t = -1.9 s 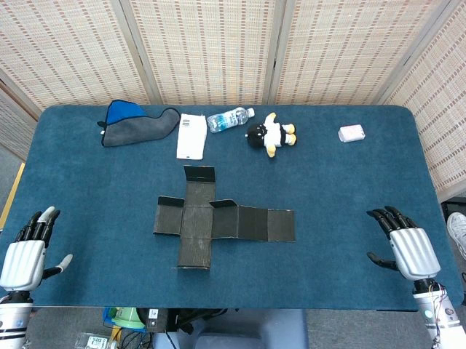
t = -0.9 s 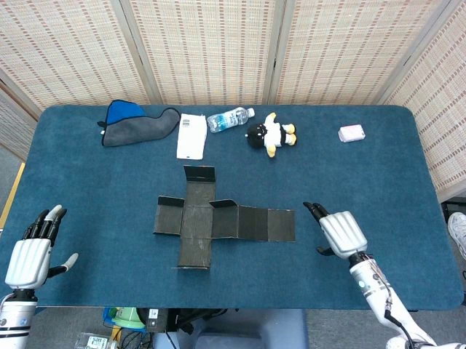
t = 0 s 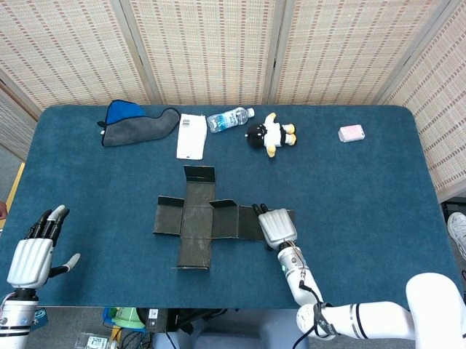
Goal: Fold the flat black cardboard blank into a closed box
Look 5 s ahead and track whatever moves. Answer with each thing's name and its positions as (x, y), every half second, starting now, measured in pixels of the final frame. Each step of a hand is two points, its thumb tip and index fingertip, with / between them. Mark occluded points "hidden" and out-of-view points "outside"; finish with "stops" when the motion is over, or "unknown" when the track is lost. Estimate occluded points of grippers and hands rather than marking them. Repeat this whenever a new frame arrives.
left robot hand: (79, 254)/(64, 206) (78, 254)/(64, 206) (76, 255)/(64, 206) (78, 255)/(66, 206) (82, 252)/(71, 203) (93, 243)/(86, 194) (113, 238)/(116, 193) (134, 236)/(142, 194) (148, 237)/(156, 195) (157, 238)/(166, 194) (161, 239)/(169, 191)
right robot hand: (266, 246)/(253, 205) (259, 244)/(248, 201) (253, 243)/(242, 200) (251, 241)/(242, 202) (250, 238)/(240, 203) (248, 234)/(236, 202) (249, 233)/(236, 199) (249, 233)/(236, 200) (249, 232)/(236, 199) (249, 232)/(235, 199) (244, 232)/(230, 202)

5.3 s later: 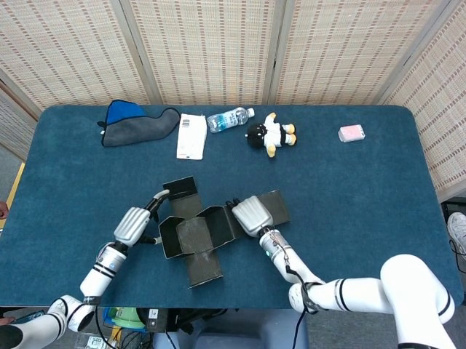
black cardboard box blank: (214, 227) (212, 230) (208, 230) (207, 229) (205, 227) (204, 226) (204, 226) (204, 226) (204, 226) (198, 225) (190, 223)
left robot hand: (163, 239)/(169, 191) (167, 245)/(170, 198) (174, 251)/(179, 205) (180, 252)/(183, 207) (184, 255)/(188, 210) (187, 254)/(192, 211) (189, 253)/(193, 211) (191, 252)/(193, 214) (189, 252)/(191, 216) (183, 247)/(183, 214) (175, 241)/(172, 210)
right robot hand: (240, 232)/(226, 203) (231, 231)/(217, 204) (222, 230)/(207, 206) (216, 230)/(200, 207) (211, 230)/(194, 209) (208, 229)/(192, 208) (208, 229)/(191, 208) (208, 229)/(191, 208) (208, 230)/(186, 205) (227, 227)/(201, 196) (250, 224)/(223, 186)

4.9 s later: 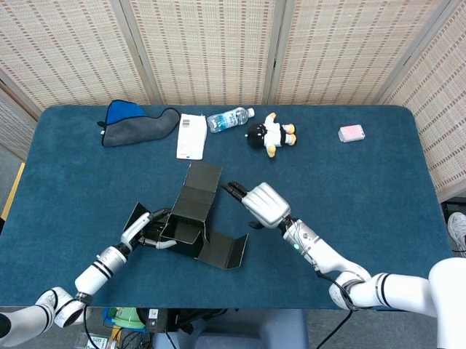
black cardboard box blank: (191, 224) (183, 214) (171, 197) (173, 193) (178, 197) (180, 200) (182, 207) (192, 215) (192, 212) (194, 211) (198, 212)
left robot hand: (176, 242)/(173, 212) (167, 233)/(162, 202) (155, 218)/(149, 188) (157, 215)/(151, 185) (163, 221)/(158, 191) (170, 228)/(164, 196) (175, 237)/(169, 202) (181, 244)/(178, 210) (183, 245)/(180, 206) (184, 246)/(183, 205) (184, 245)/(186, 205)
right robot hand: (249, 224)/(221, 186) (256, 228)/(231, 188) (251, 226)/(229, 188) (234, 226)/(214, 190) (225, 227)/(204, 192) (218, 229)/(197, 196) (216, 234)/(194, 205) (214, 241)/(192, 217) (209, 242)/(187, 219) (204, 244)/(188, 227) (204, 245)/(192, 233)

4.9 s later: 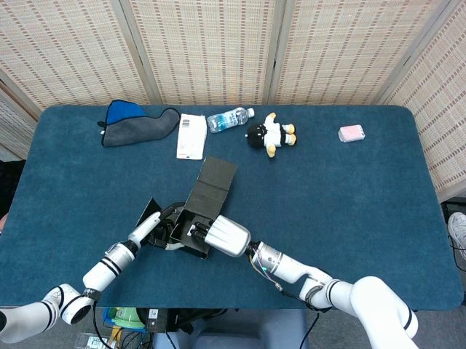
black cardboard box blank: (197, 212) (203, 212) (205, 211) (205, 208) (205, 208) (204, 208) (204, 208) (201, 208) (194, 199) (189, 199) (189, 199)
left robot hand: (184, 245)/(186, 204) (183, 244)/(189, 209) (181, 244)/(186, 208) (176, 241)/(180, 202) (165, 239)/(165, 193) (160, 241)/(161, 193) (158, 243)/(157, 195) (154, 242)/(153, 194) (149, 241)/(146, 193) stops
right robot hand: (204, 245)/(191, 232) (204, 247)/(195, 237) (204, 247)/(197, 237) (208, 242)/(201, 229) (228, 231)/(207, 208) (253, 258)/(241, 215) (245, 278)/(241, 229) (219, 268)/(221, 221) (211, 244)/(218, 199) (214, 240)/(217, 194) (211, 239)/(215, 195)

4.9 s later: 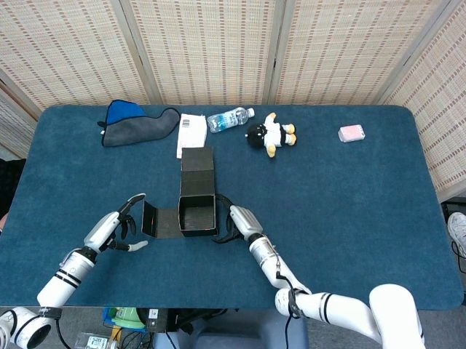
black cardboard box blank: (189, 198) (189, 199) (191, 196) (205, 190) (205, 190) (200, 196) (197, 198) (195, 198) (194, 199) (193, 199) (189, 203)
left robot hand: (148, 242)/(145, 194) (143, 240)/(139, 193) (140, 235)/(134, 187) (136, 222)/(124, 175) (147, 214)/(130, 166) (153, 214)/(137, 162) (159, 217)/(145, 164) (167, 222)/(164, 172) (172, 228)/(182, 185) (173, 235)/(193, 201) (174, 241)/(192, 218)
right robot hand: (212, 240)/(215, 196) (209, 236)/(215, 194) (210, 234)/(219, 194) (221, 231)/(234, 191) (221, 232)/(237, 193) (213, 237)/(227, 196) (208, 239)/(221, 198) (206, 241)/(219, 201) (205, 242)/(216, 202) (203, 242)/(213, 202) (202, 243)/(208, 203)

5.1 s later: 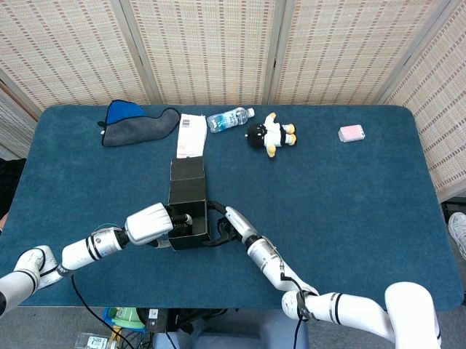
black cardboard box blank: (189, 204) (189, 204) (191, 201) (193, 201) (198, 201) (197, 203) (198, 204) (198, 204) (198, 204) (198, 204) (203, 198)
left robot hand: (175, 243)/(191, 222) (177, 244)/(186, 226) (177, 243)/(185, 224) (172, 238)/(190, 212) (153, 228)/(173, 189) (140, 222)/(154, 179) (141, 224)/(151, 178) (151, 233)/(148, 187) (175, 248)/(172, 201) (191, 248)/(183, 204) (187, 238)/(177, 193)
right robot hand: (202, 243)/(207, 203) (203, 243)/(206, 202) (204, 244)/(208, 203) (205, 243)/(211, 202) (212, 243)/(215, 203) (212, 246)/(214, 205) (217, 247)/(219, 201) (245, 241)/(249, 192) (269, 215)/(282, 164) (278, 213)/(291, 164) (280, 213)/(293, 165)

